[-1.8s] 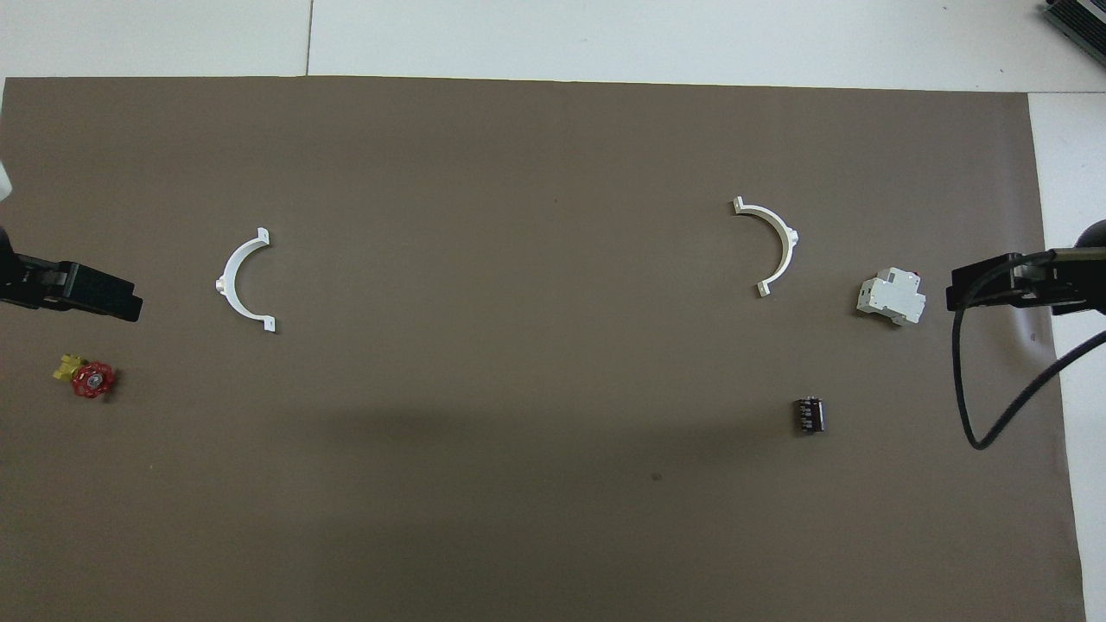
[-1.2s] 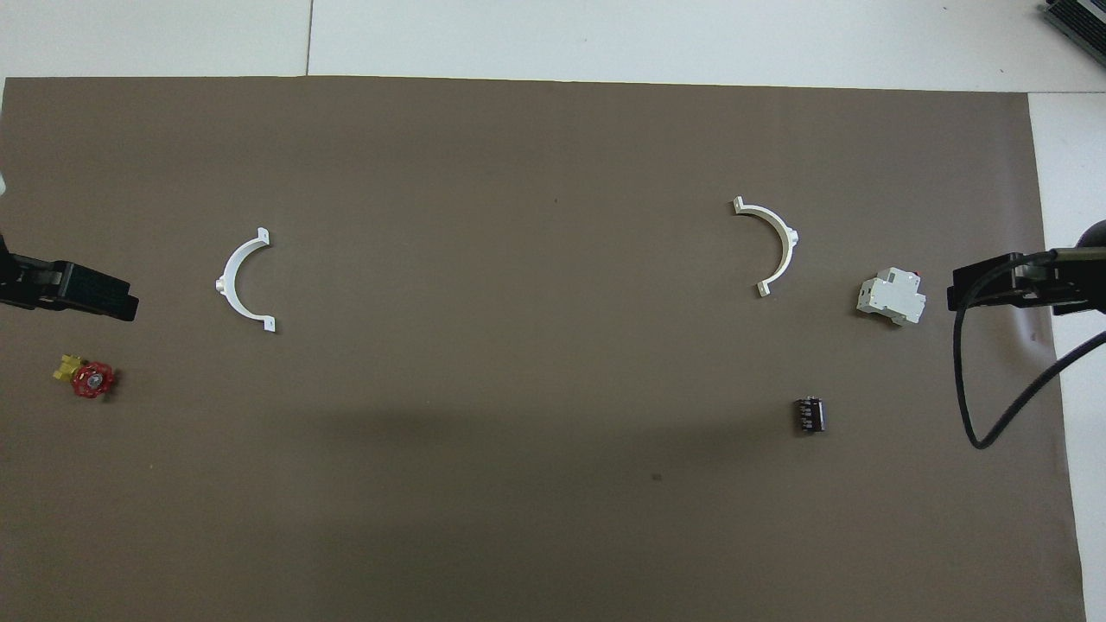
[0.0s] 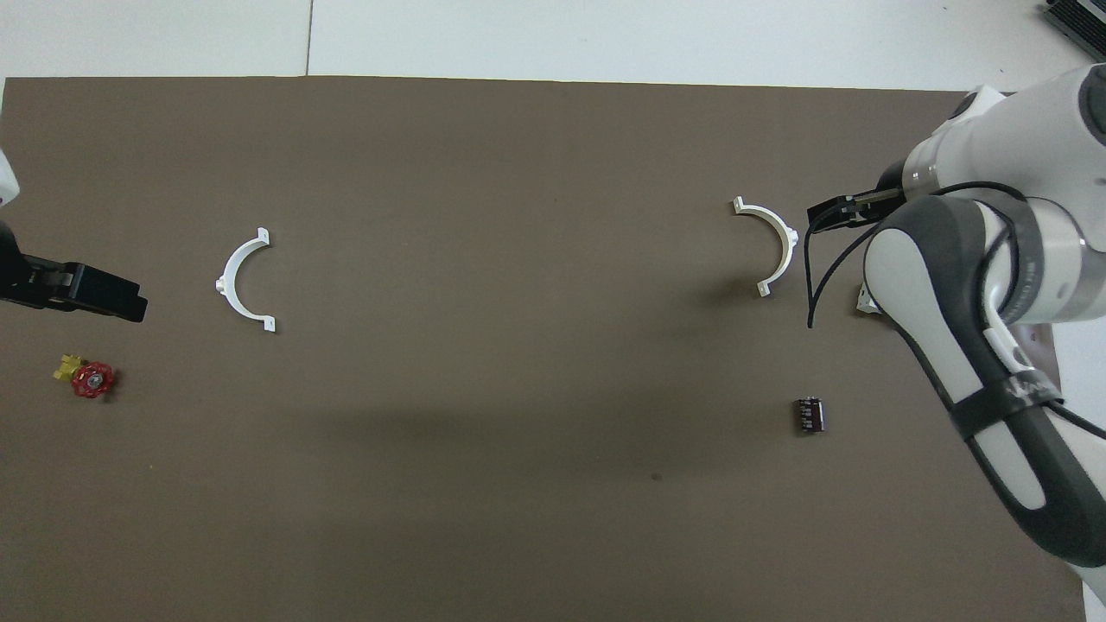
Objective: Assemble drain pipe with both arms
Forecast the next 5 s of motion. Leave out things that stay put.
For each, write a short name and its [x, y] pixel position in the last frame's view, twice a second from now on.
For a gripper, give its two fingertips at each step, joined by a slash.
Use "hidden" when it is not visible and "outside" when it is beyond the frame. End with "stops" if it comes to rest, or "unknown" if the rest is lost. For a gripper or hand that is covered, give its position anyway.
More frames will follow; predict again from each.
white half-ring pipe clamp: [247, 280] [247, 280] [247, 280] [247, 280] [247, 280] [247, 280] [247, 280] [247, 280] [247, 280] [248, 278] [270, 276]
white half-ring pipe clamp: [767, 245] [767, 245] [767, 245] [766, 250] [725, 260] [624, 289] [540, 323] [517, 336] [510, 344] stops
robot's left gripper: [133, 309]/[37, 298] [142, 307]/[48, 296] [145, 289]/[53, 279] [187, 295]/[105, 287] [220, 288]/[149, 284] [233, 277]/[169, 276] [239, 273]/[179, 277] [243, 271]/[190, 278] [244, 276]/[198, 284] [229, 284]/[216, 286] [253, 274]/[240, 275]
robot's right gripper: [884, 210]/[816, 223] [833, 207]/[780, 235] [818, 228]/[775, 250] [797, 236]/[786, 242] [776, 240]/[763, 243] [652, 291]/[637, 291] [560, 328]/[547, 328] [543, 337]/[530, 337] [546, 341]/[525, 341] [588, 301]/[523, 294] [789, 241]/[711, 228]

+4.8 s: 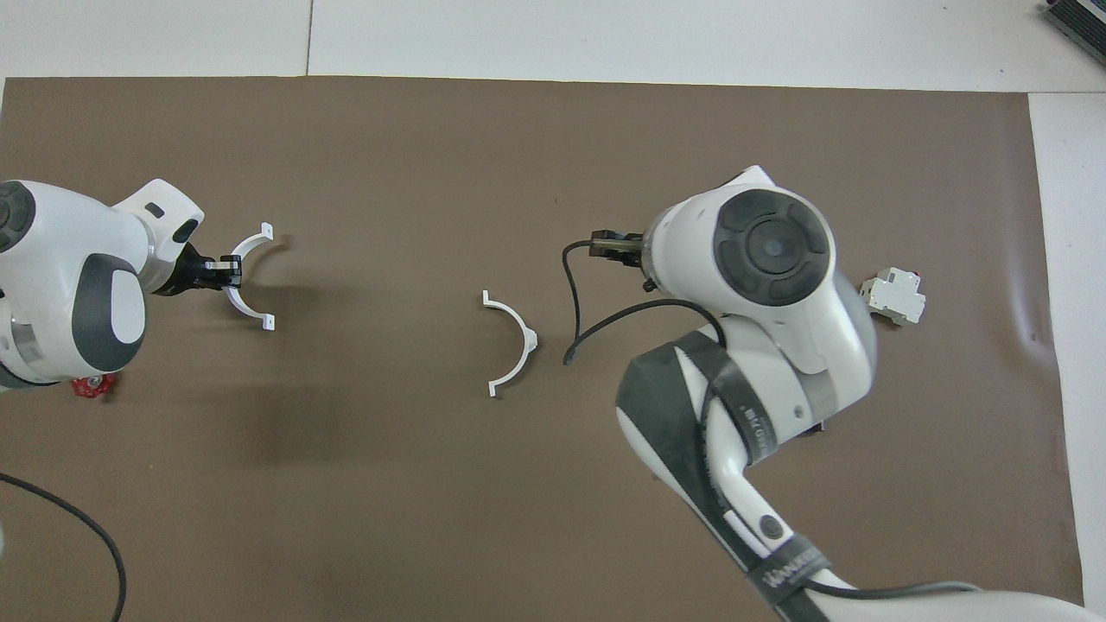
white half-ring pipe clamp: [249, 276] [298, 277] [369, 293] [413, 320] [443, 341] [455, 342] stops
robot's left gripper: [231, 277]/[218, 279] [293, 275]/[280, 276] [368, 294]/[355, 295] [406, 322]/[393, 323] [430, 340]/[417, 341] [443, 340]/[430, 341] stops
robot's right gripper: [686, 261]/[614, 250] [906, 238]/[820, 226] [1090, 271]/[988, 256] [1069, 276]/[968, 264] [1064, 282]/[963, 270] [1067, 293]/[966, 281] stops

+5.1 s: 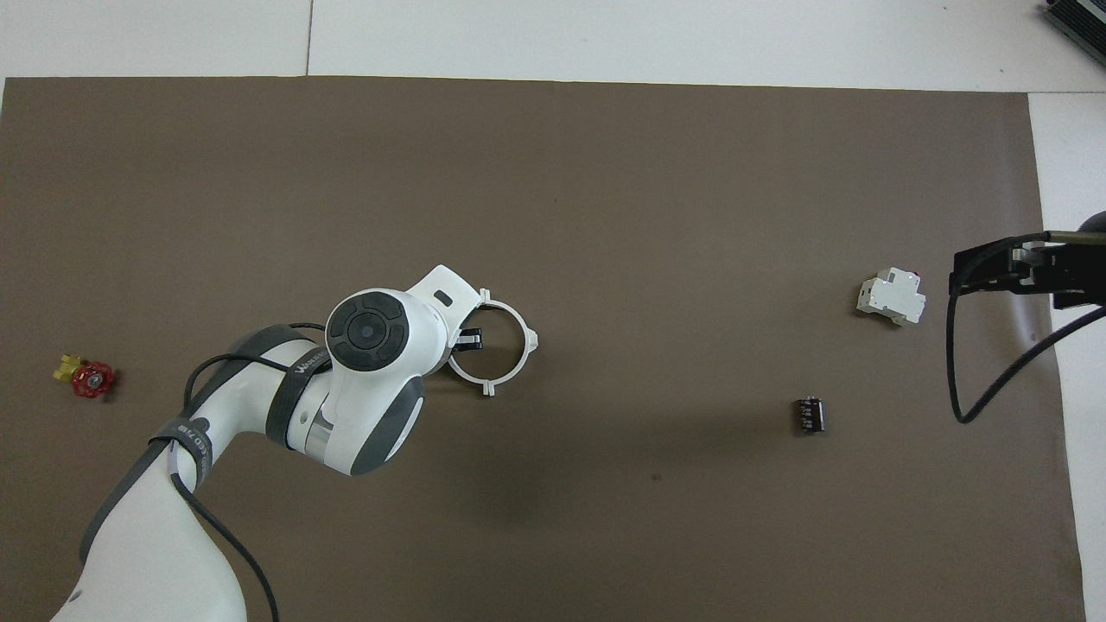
robot's left gripper: [450, 340]/[438, 341] [450, 341]/[438, 342] [466, 338]/[421, 342] [469, 327]/[409, 333] [409, 322]/[344, 321] [333, 323]/[264, 315] [240, 303]/[163, 292] [152, 285]/[65, 270] [153, 293]/[62, 273] [150, 303]/[59, 283] [147, 305]/[56, 285]

